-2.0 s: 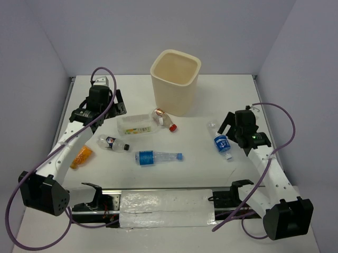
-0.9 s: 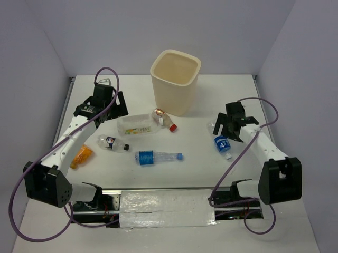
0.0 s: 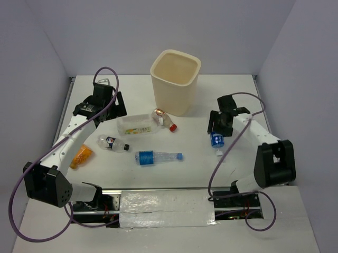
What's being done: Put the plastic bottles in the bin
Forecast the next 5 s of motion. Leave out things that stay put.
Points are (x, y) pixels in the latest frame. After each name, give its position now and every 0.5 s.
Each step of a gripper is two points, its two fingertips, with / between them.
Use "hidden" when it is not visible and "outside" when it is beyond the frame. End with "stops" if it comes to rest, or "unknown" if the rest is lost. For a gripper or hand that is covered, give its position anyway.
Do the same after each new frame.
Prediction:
blue-label bottle with white cap: (217, 136) (206, 52) (181, 50) (170, 73) hidden hidden hidden hidden hidden hidden hidden
orange bottle: (81, 156) (81, 156) (81, 156) (81, 156) (81, 156) (81, 156) (80, 153) (80, 151) (76, 125) (107, 72) (157, 57)
robot's left gripper: (105, 116)/(123, 112) (102, 116)/(121, 111) (83, 130)/(101, 120) (73, 141)/(89, 128) (77, 159)/(89, 144) (71, 159)/(73, 142) (78, 156)/(75, 140) (80, 159)/(77, 144) (71, 147)/(72, 134) (103, 74)/(113, 65) (157, 55)/(169, 53)
robot's right gripper: (209, 133)/(221, 136) (197, 46)/(210, 50) (173, 45)/(187, 49) (171, 37)/(191, 42) (176, 54)/(196, 56) (180, 68)/(200, 68) (179, 75)/(199, 75) (180, 79)/(200, 78) (183, 81)/(202, 81) (199, 85)/(220, 88) (217, 99)/(237, 104)

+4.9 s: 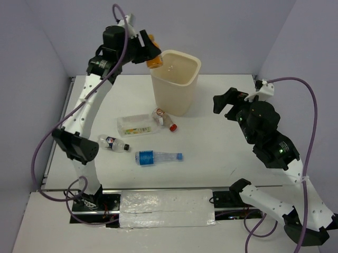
orange bottle: (153, 54) (168, 65) hidden hidden hidden hidden hidden hidden hidden hidden hidden
blue-label bottle with blue cap: (157, 158) (157, 158) (157, 158) (157, 158) (157, 158) (158, 158) (171, 95) (176, 63) (177, 62) (178, 78) (178, 78)
robot's left gripper: (148, 54)/(160, 51) (163, 63)/(177, 60) (150, 57)/(167, 55) (103, 82)/(123, 78) (95, 83)/(116, 78) (95, 83)/(115, 78) (80, 92)/(98, 82) (87, 118)/(103, 107) (95, 145)/(108, 132) (100, 145)/(111, 132) (107, 148)/(112, 140)
robot's right gripper: (215, 96)/(235, 101) (219, 106)/(238, 113) (176, 136)/(194, 135) (155, 159)/(168, 146) (149, 165)/(156, 149) (151, 162)/(154, 155) (163, 98)/(170, 93) (171, 39)/(181, 37) (166, 46)/(185, 44) (190, 44)/(213, 45) (197, 69)/(219, 69)

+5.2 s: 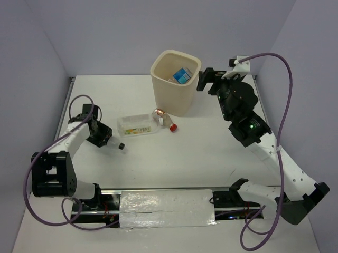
small Pepsi bottle with black cap: (109, 140) (111, 57) (155, 44) hidden hidden hidden hidden hidden hidden hidden hidden
small bottle with red cap: (164, 120) (164, 120) (164, 120) (164, 120) (164, 120) (164, 120) (164, 120) (167, 118) (173, 86) (172, 56) hidden
robot's left gripper: (104, 143)/(110, 135) (105, 57)/(114, 50) (154, 44)/(163, 40) (154, 58)/(171, 55) (108, 89)/(128, 85) (93, 105)/(112, 98) (92, 105)/(111, 98) (91, 106)/(110, 99) (91, 106)/(110, 99) (94, 115)/(112, 107) (102, 124)/(118, 116)
robot's right gripper: (200, 71)/(223, 72) (216, 75)/(237, 77) (216, 92)/(235, 95) (199, 98)/(219, 100) (171, 129)/(187, 124) (166, 130)/(180, 121) (165, 129)/(174, 121) (171, 129)/(177, 125) (178, 97)/(186, 93) (172, 66)/(184, 63) (167, 70)/(187, 64)

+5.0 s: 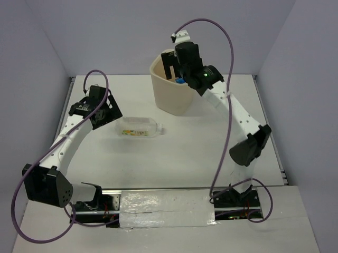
robot's left gripper: (101, 124)/(118, 116) (108, 127)/(123, 117) (97, 126)/(112, 114) (92, 124)/(107, 112) (90, 124)/(105, 112) (89, 125)/(103, 113) (88, 125)/(103, 113) stops
robot's right gripper: (169, 69)/(188, 64) (151, 115)/(167, 103) (157, 132)/(170, 119) (156, 133)/(167, 121) (156, 133)/(164, 119) (151, 138)/(158, 125) (148, 151)/(155, 138) (143, 145)/(155, 135) (142, 140)/(156, 134) (142, 142)/(154, 136) (145, 141)/(152, 138)

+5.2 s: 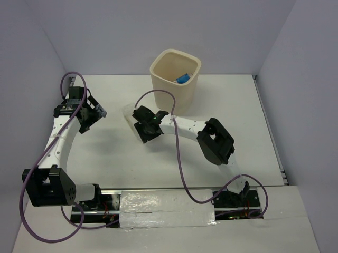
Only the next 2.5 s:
large clear bottle with yellow label: (137, 122) (141, 92) (163, 72) (173, 72) (175, 73) (175, 73)
robot's right gripper: (145, 141)/(152, 138) (144, 105)/(153, 100) (166, 80)/(176, 77) (177, 81)/(187, 79) (172, 77)/(193, 75) (216, 96)/(237, 101)

